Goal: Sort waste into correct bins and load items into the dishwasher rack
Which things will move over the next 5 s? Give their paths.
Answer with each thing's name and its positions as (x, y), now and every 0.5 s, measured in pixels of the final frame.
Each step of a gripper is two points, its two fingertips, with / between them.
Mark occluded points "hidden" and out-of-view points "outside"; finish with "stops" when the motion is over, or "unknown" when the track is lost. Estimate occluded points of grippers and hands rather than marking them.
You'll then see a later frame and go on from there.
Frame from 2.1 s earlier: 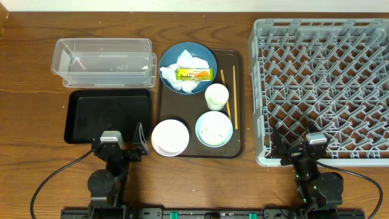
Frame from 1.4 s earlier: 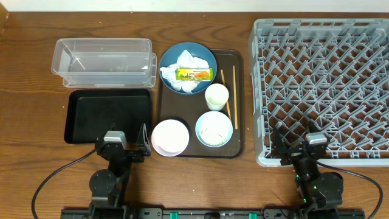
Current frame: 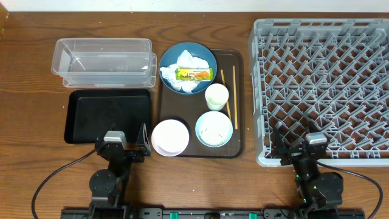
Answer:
yellow snack wrapper: (194, 74) (194, 74) (194, 74) (194, 74) (194, 74) (194, 74) (194, 74) (193, 76) (190, 78) (182, 68) (156, 51)
crumpled white napkin: (185, 72) (185, 72) (185, 72) (185, 72) (185, 72) (185, 72) (185, 72) (185, 72) (184, 73) (177, 66) (149, 54)
robot's left gripper: (118, 124)/(147, 126) (118, 123)/(146, 125) (120, 120)/(149, 124) (128, 92)/(157, 100) (154, 60)/(180, 69) (173, 48)/(195, 59) (174, 41)/(198, 56) (186, 60)/(206, 75) (188, 65)/(204, 77) (195, 68)/(196, 68) (147, 19)/(148, 19)
robot's right gripper: (275, 127)/(307, 122) (276, 126)/(309, 121) (273, 126)/(306, 118) (275, 102)/(311, 92) (272, 80)/(307, 68) (267, 83)/(300, 71) (267, 86)/(299, 74) (266, 90)/(298, 79) stops

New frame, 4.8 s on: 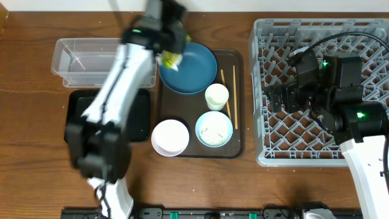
yellow snack wrapper: (174, 52) (127, 49) (126, 59) (127, 63) (127, 63) (127, 63) (127, 63) (127, 63) hidden hidden hidden
crumpled white napkin: (167, 54) (121, 54) (110, 61) stops
white cup: (216, 97) (216, 97) (216, 97) (216, 97) (216, 97) (216, 97) (217, 98) (217, 102) (213, 94) (208, 82) (211, 80)
light blue bowl: (214, 129) (214, 129) (214, 129) (214, 129) (214, 129) (214, 129) (214, 130) (213, 136) stops
white rice: (213, 132) (213, 132) (213, 132) (213, 132) (213, 132) (213, 132) (213, 133) (213, 139) stops
robot's left gripper: (179, 35)/(180, 35) (115, 29)/(116, 29) (107, 49)/(123, 42) (122, 53)/(143, 48) (186, 84)/(208, 88) (198, 89)/(218, 92) (201, 96)/(213, 98) (211, 105)/(211, 105) (208, 97)/(208, 98) (199, 85)/(199, 85) (202, 83)/(203, 83)
robot's right gripper: (265, 89)/(296, 79) (265, 89)/(296, 79) (265, 89)/(296, 79) (264, 90)/(295, 79) (264, 90)/(295, 79) (264, 90)/(295, 79) (264, 90)/(295, 79) (264, 92)/(295, 81) (263, 88)/(294, 78) (235, 78)/(252, 67) (227, 82)/(228, 64)

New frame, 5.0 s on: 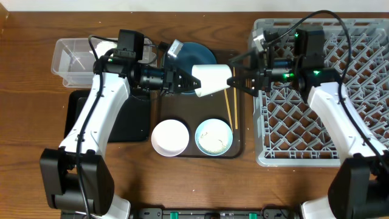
white cup: (211, 80) (211, 79) (235, 61) (267, 78) (284, 113) (285, 118) (278, 117) stops
robot's left gripper: (202, 83)/(203, 83) (202, 83)/(202, 83) (201, 83)/(203, 82) (192, 84)/(199, 84) (180, 85)/(189, 85) (177, 86)/(187, 86) (177, 86)/(187, 86) (177, 86)/(187, 86) (149, 84)/(168, 84) (139, 81)/(161, 82) (137, 81)/(164, 82)
robot's right gripper: (227, 82)/(228, 64) (218, 86)/(215, 73) (231, 72)/(231, 63) (269, 78)/(280, 82) (281, 110)/(298, 112) (281, 115)/(298, 117) (273, 114)/(299, 117) (266, 88)/(291, 89) (215, 65)/(233, 64) (212, 78)/(219, 78) (216, 80)/(217, 80)

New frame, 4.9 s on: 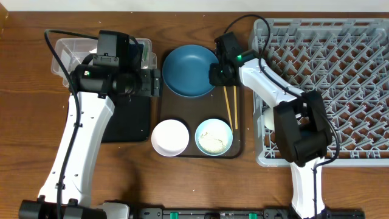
dark blue plate: (191, 71) (190, 83) (292, 29) (334, 33) (376, 38) (376, 38) (378, 40) hidden hidden (320, 65) (320, 65)
robot's right gripper: (215, 80)/(218, 80) (218, 79)/(218, 79) (339, 37)/(339, 37) outside outside outside outside (353, 34)/(374, 21) (339, 27)/(374, 11) (282, 23)/(317, 7) (231, 61)/(249, 53)

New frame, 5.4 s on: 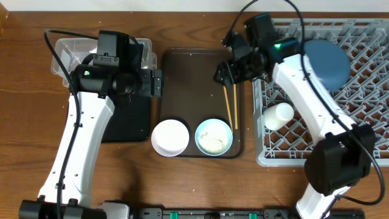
light blue bowl: (213, 137) (213, 137) (213, 137) (212, 136) (209, 134) (205, 120) (177, 103) (143, 106) (134, 109) (126, 102) (120, 97)
white rice: (213, 140) (213, 140) (213, 140) (211, 139) (208, 137) (205, 124) (176, 106) (140, 108) (128, 113) (122, 118) (118, 122)
robot's left gripper: (136, 81)/(165, 82) (139, 82)/(167, 83) (187, 98)/(213, 102) (215, 121)/(239, 124) (222, 125)/(232, 126) (227, 123)/(228, 123) (195, 98)/(196, 98) (155, 95)/(156, 95) (136, 98)/(136, 98) (124, 90)/(124, 90) (113, 87)/(113, 87)
robot's right gripper: (215, 79)/(231, 74) (218, 91)/(237, 87) (252, 70)/(273, 70) (276, 66)/(298, 68) stops

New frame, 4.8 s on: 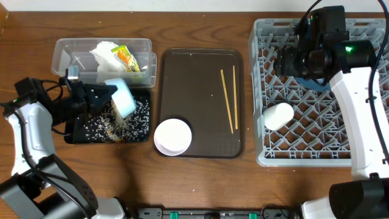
light blue bowl: (121, 98) (120, 95) (119, 93) (119, 92) (118, 92) (115, 94) (145, 95) (184, 95) (198, 98) (198, 95) (199, 94)
robot's left gripper: (115, 87)/(115, 87) (112, 85)/(112, 84) (111, 83)/(111, 83) (111, 83)/(111, 82) (110, 82)/(110, 82) (109, 84)/(109, 83) (149, 86)/(149, 85) (205, 93)/(206, 93) (205, 97)/(215, 101) (147, 72)/(163, 70) (127, 80)/(145, 74)
robot's right gripper: (275, 65)/(297, 67) (275, 65)/(297, 67) (274, 65)/(297, 67) (275, 65)/(297, 67) (275, 66)/(297, 68) (275, 66)/(297, 68) (268, 65)/(290, 66) (267, 65)/(289, 66) (267, 65)/(289, 65) (221, 65)/(240, 64) (210, 89)/(215, 89)

